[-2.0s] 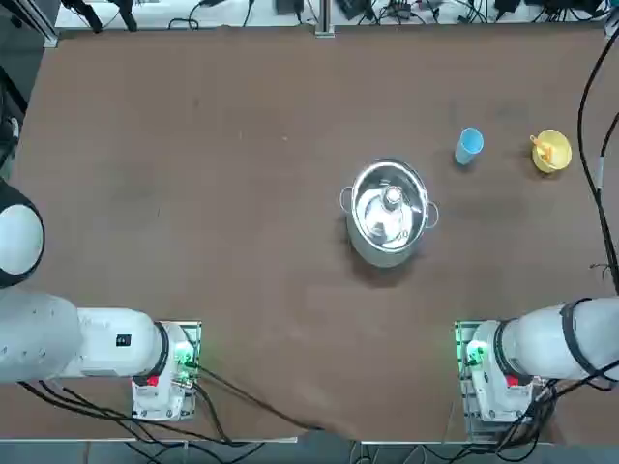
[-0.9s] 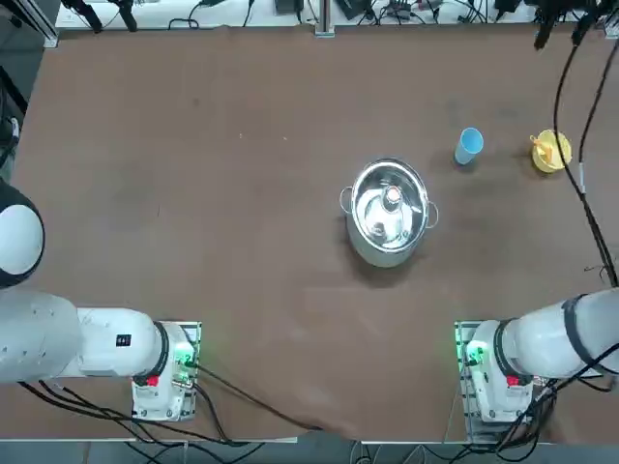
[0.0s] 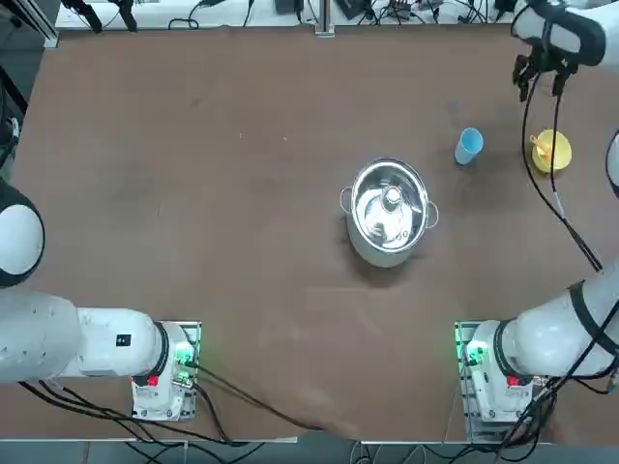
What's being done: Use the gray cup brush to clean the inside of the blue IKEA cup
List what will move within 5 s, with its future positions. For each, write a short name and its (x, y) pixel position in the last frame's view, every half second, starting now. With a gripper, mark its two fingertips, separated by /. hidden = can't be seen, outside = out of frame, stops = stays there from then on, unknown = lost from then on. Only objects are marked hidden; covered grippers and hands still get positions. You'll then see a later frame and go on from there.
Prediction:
right gripper: (522, 101)/(556, 96) (516, 114)/(546, 110) (517, 124)/(546, 119) (519, 133)/(546, 129) (520, 139)/(546, 134) (519, 141)/(544, 135) (519, 142)/(542, 137) (521, 143)/(541, 138) (523, 143)/(539, 139) stops

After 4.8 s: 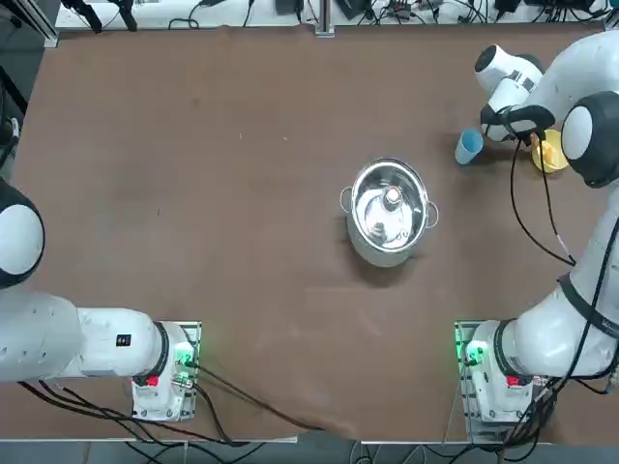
orange cup brush: (543, 149) (543, 149) (544, 148) (545, 144) (550, 132) (544, 117) (523, 103) (503, 90) (487, 100) (474, 112) (472, 124)
right gripper: (527, 144)/(537, 140) (528, 143)/(536, 140) (530, 142)/(536, 139) (534, 138)/(540, 135) (542, 127)/(547, 124) (538, 109)/(544, 107) (522, 89)/(528, 88) (506, 69)/(513, 69) (489, 83)/(495, 83) (476, 97)/(482, 97) (474, 109)/(481, 109)

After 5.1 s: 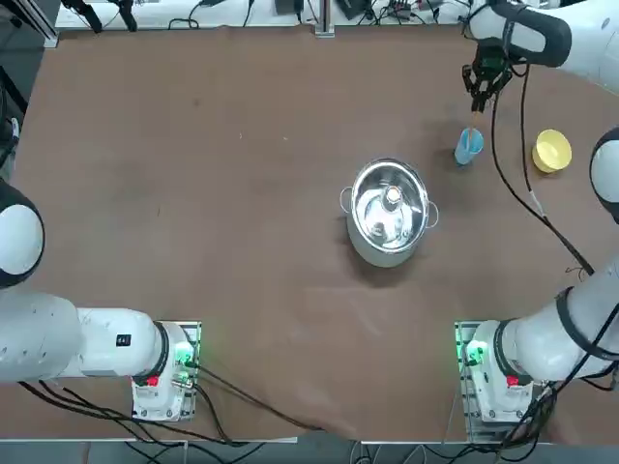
orange cup brush: (472, 128) (472, 134) (477, 135) (481, 136) (479, 133) (470, 133) (467, 138) (469, 141) (473, 140) (477, 135) (470, 136)
right gripper: (474, 111)/(481, 112) (474, 116)/(480, 117) (479, 118)/(485, 119) (484, 119)/(491, 121) (480, 115)/(487, 117) (471, 115)/(477, 117) (467, 119)/(473, 121) (469, 124)/(476, 126) (474, 123)/(481, 125) (479, 117)/(485, 120) (471, 118)/(477, 121)

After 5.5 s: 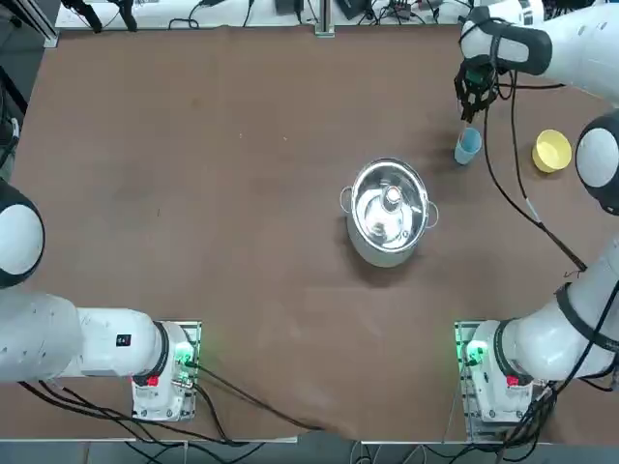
orange cup brush: (463, 137) (472, 139) (477, 138) (474, 131) (465, 130) (464, 135) (465, 138) (474, 137) (479, 130) (472, 123) (465, 126)
right gripper: (463, 120)/(470, 123) (473, 122)/(479, 125) (479, 120)/(485, 123) (476, 112)/(483, 115) (466, 112)/(473, 115) (465, 117)/(471, 120) (466, 121)/(472, 124) (475, 120)/(482, 123) (481, 112)/(486, 115) (475, 104)/(481, 108) (466, 106)/(473, 110)

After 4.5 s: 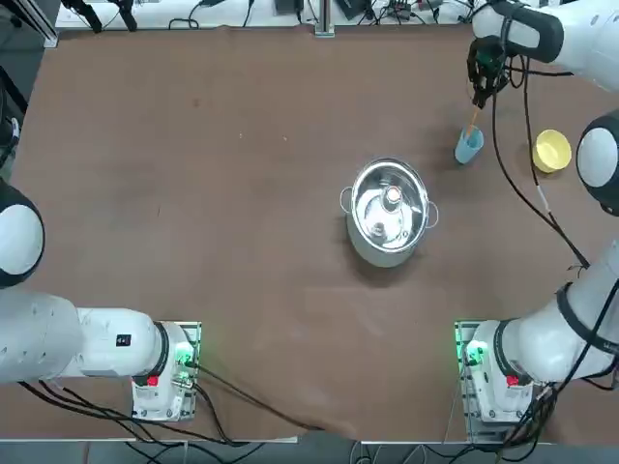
orange cup brush: (472, 123) (465, 126) (468, 130) (483, 123) (511, 116) (529, 125) (541, 132) (546, 137) (551, 142) stops
right gripper: (475, 104)/(481, 108) (466, 106)/(473, 110) (470, 111)/(477, 114) (485, 103)/(491, 106) (514, 96)/(520, 99) (531, 106)/(538, 106) (542, 114)/(549, 113) (547, 119)/(554, 118) (551, 125)/(558, 124) (548, 131)/(555, 130) (543, 125)/(560, 123)

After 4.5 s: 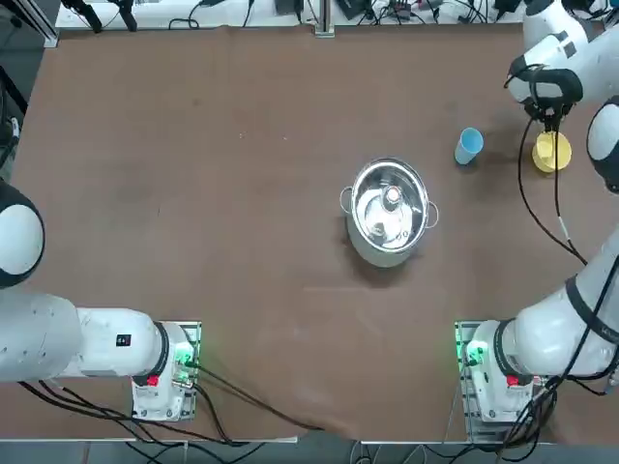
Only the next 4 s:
right gripper: (548, 131)/(555, 130) (543, 125)/(560, 123) (538, 119)/(565, 116) (531, 104)/(563, 102) (524, 70)/(558, 69) (529, 31)/(565, 31) (542, 15)/(579, 15) (546, 14)/(584, 13) (541, 17)/(580, 15)

